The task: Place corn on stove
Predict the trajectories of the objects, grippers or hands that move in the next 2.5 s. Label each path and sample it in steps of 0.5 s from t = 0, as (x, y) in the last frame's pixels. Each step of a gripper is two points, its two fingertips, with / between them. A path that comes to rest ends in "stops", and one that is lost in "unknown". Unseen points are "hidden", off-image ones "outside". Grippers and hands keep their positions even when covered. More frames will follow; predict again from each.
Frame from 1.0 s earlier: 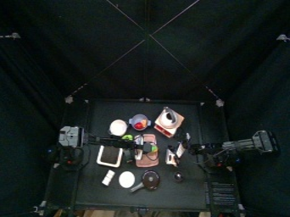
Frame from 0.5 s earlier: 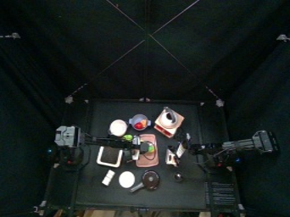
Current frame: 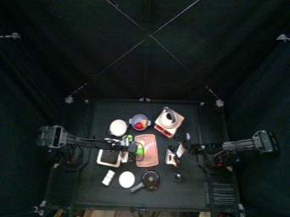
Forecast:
toy corn with green husk: (137, 151) (123, 152) (118, 153) (113, 154) stops
left gripper: (139, 154)/(139, 148) (124, 155)/(125, 149) (119, 156)/(119, 150) (113, 157)/(114, 151) (110, 158)/(111, 151) (110, 160)/(112, 149)

